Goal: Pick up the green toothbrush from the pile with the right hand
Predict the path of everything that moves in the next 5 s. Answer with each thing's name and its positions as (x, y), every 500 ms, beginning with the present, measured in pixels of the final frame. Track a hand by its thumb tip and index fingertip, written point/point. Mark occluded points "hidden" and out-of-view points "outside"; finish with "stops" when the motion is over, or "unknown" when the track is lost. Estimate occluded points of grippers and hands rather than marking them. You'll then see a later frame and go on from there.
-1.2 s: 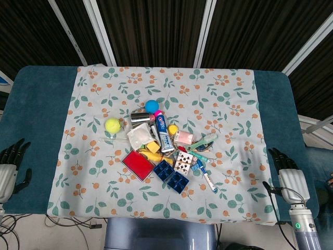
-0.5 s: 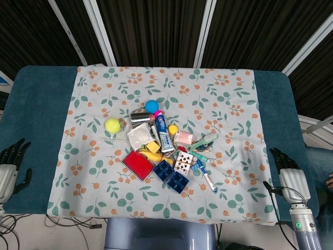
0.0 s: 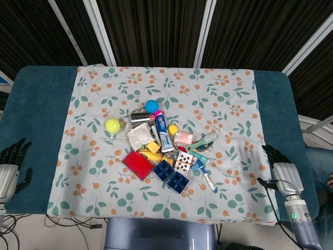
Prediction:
green brush: (203, 142) (203, 142) (203, 142) (203, 142) (203, 142) (203, 142) (202, 143) (200, 144) (201, 144) (204, 144) (210, 133)
right robot hand: (258, 179)/(262, 146) (245, 163)/(244, 130) (229, 153)/(225, 122) (217, 147)/(212, 122) (209, 146)/(203, 128) (211, 147)/(208, 131) (209, 148)/(208, 135) (208, 149)/(208, 138) (210, 149)/(210, 139) (214, 147)/(214, 138) (221, 137)/(220, 129)

